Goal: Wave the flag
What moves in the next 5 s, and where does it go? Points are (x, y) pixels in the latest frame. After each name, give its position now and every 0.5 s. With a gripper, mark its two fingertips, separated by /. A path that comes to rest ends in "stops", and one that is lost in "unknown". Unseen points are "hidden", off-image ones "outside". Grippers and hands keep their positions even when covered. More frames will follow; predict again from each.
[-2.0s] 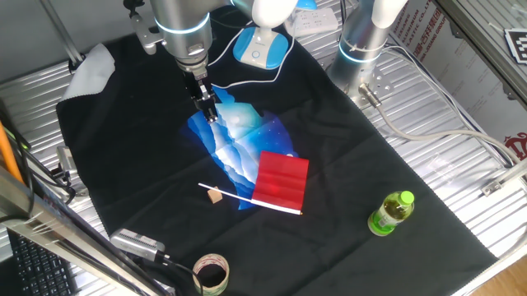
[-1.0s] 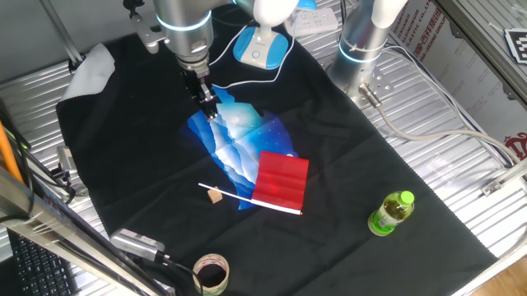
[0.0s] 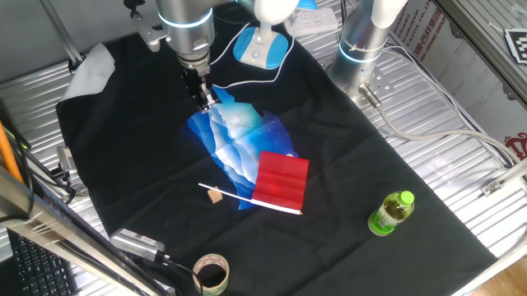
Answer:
gripper: (204, 111)/(203, 111) (204, 114)/(204, 114) (207, 124)/(207, 124) (207, 130)/(207, 130) (209, 140)/(209, 140) (209, 151)/(209, 151) (210, 152)/(210, 152) (210, 151)/(210, 151) (210, 151)/(210, 151) (209, 152)/(209, 152) (207, 157)/(207, 157)

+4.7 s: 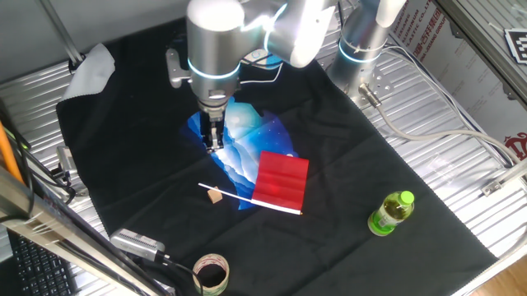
gripper: (210, 151)/(210, 151) (201, 169)/(201, 169) (202, 173)/(202, 173) (205, 182)/(205, 182) (213, 186)/(213, 186) (217, 192)/(217, 192) stops

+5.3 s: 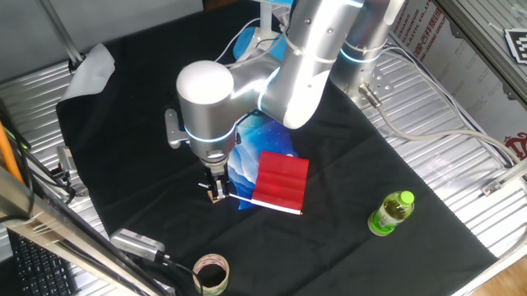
gripper: (218, 195)/(218, 195) (218, 195)/(218, 195) (218, 195)/(218, 195) (218, 195)/(218, 195) (221, 194)/(221, 194) (230, 193)/(230, 193) (230, 194)/(230, 194) (229, 196)/(229, 196) (230, 195)/(230, 195) (231, 199)/(230, 192) (233, 204)/(231, 192)

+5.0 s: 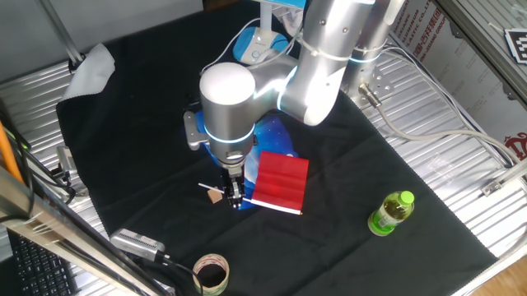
red flag with white pole: (276, 184) (276, 184) (276, 184) (276, 184) (276, 184) (276, 184) (274, 181) (270, 174) (269, 173) (268, 173) (262, 174)

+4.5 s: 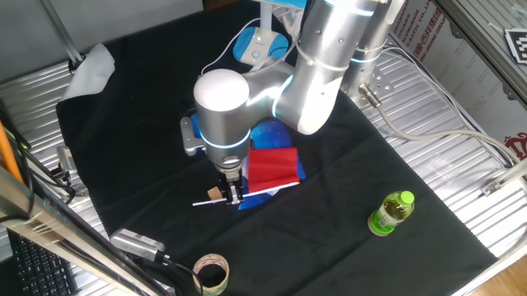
red flag with white pole: (268, 173) (262, 174) (256, 175) (245, 175) (241, 172) (247, 170) stops
gripper: (231, 200)/(231, 200) (228, 201)/(228, 200) (220, 199)/(219, 198) (209, 199)/(208, 198) (210, 190)/(210, 189) stops

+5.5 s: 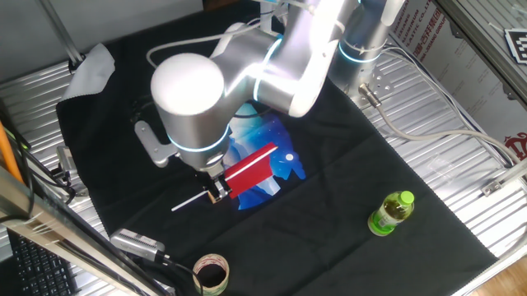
red flag with white pole: (246, 173) (249, 168) (252, 160) (251, 162) (249, 163) (248, 155) (240, 142) (254, 160) (257, 173) (255, 168) (257, 169)
gripper: (213, 189)/(212, 188) (216, 182)/(215, 181) (218, 178)/(218, 177) (217, 178)/(217, 177) (214, 180)/(214, 179) (213, 169)/(212, 169) (212, 165)/(212, 164) (222, 187)/(221, 186) stops

